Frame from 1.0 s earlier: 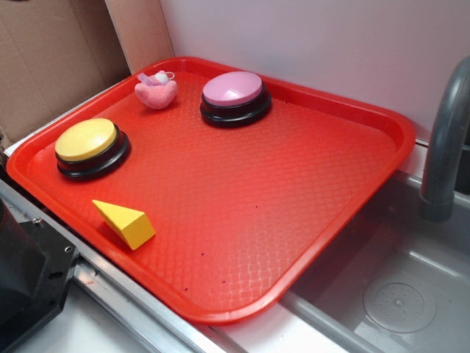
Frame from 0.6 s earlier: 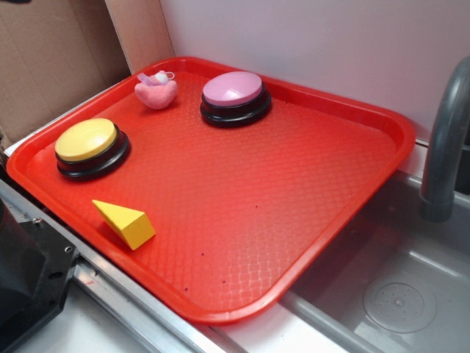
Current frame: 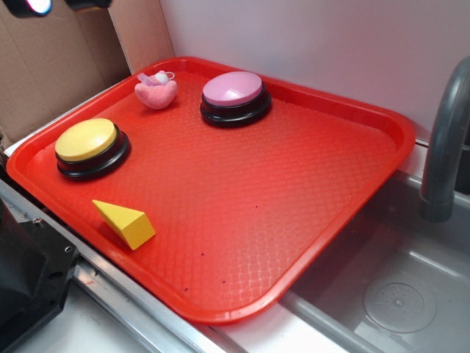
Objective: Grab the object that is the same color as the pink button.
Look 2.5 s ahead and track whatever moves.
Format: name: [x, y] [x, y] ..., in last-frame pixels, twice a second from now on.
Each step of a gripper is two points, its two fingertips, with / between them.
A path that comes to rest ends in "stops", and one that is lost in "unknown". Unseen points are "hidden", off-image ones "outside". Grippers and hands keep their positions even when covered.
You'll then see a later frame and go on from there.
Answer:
pink plush toy: [156, 90] [158, 90] [165, 88] [169, 82] [156, 60] [156, 30]
robot's right gripper: [55, 23]/[104, 15] [108, 53]/[158, 39] [136, 92]/[181, 80] [149, 105]/[191, 94] [148, 87]/[176, 81] [156, 39]/[181, 37]

